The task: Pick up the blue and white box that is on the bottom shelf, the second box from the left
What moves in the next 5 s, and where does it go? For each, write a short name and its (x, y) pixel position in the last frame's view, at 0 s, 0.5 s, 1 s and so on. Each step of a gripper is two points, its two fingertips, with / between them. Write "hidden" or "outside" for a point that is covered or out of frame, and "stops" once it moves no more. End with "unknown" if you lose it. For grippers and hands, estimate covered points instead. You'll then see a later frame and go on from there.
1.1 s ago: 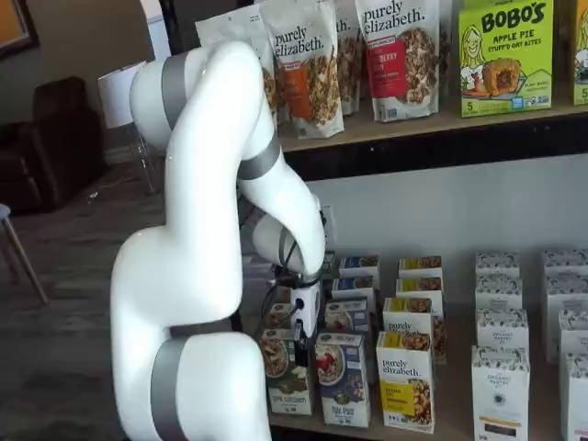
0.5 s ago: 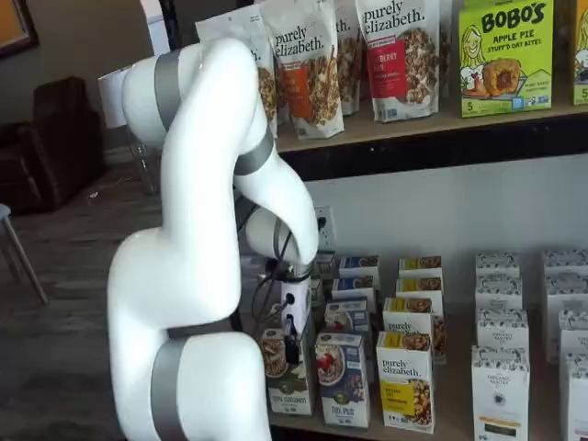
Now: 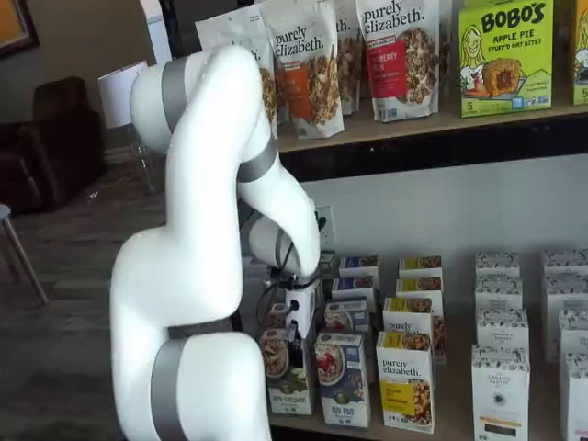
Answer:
gripper: (298, 362)/(307, 333) (304, 363)/(312, 334) (313, 356)/(321, 327) (320, 354)/(327, 326) (322, 352)/(329, 324) (326, 352)/(332, 325) (329, 359)/(335, 333) (331, 360)/(336, 337) (332, 360)/(336, 341) (332, 360)/(336, 342) (332, 360)/(335, 346)

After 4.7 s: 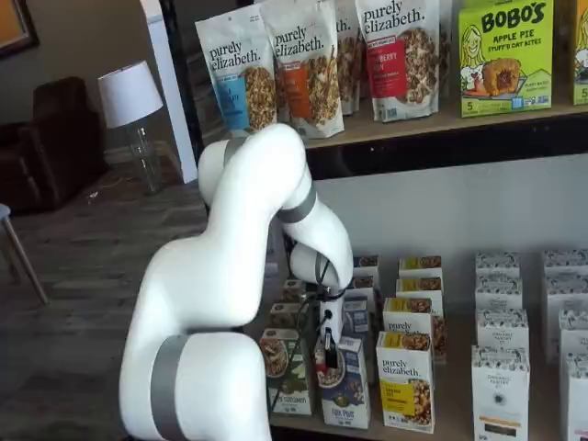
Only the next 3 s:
blue and white Flax Plus box: (344, 382) (342, 384) (331, 392) (320, 399) (307, 397) (293, 380) (287, 367)
gripper: (332, 360)/(336, 344) (331, 361)/(334, 347) (322, 368)/(325, 353) (310, 377)/(314, 361) (295, 375)/(300, 357) (275, 358)/(281, 340) (266, 332)/(273, 314)

